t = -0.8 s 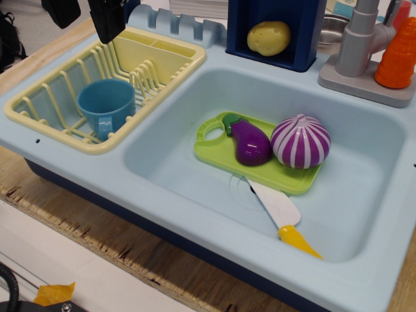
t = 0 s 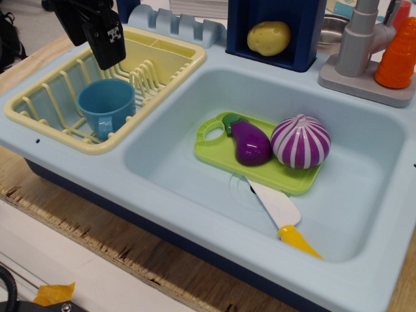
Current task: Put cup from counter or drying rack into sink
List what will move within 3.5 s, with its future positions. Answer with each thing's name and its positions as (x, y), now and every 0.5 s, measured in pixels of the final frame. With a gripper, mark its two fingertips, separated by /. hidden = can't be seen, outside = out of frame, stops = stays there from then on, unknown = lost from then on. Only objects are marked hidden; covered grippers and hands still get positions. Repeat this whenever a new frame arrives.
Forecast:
blue plastic cup: (107, 108) (107, 108) (114, 109) (118, 110) (118, 104) (132, 93) (159, 84) (181, 78)
black robot gripper: (79, 44)/(112, 66) (95, 67)/(121, 91) (105, 86)/(127, 106) (110, 92)/(127, 107) (103, 84)/(117, 95) (109, 71)/(123, 80) (130, 62)/(147, 69) (148, 55)/(166, 60)

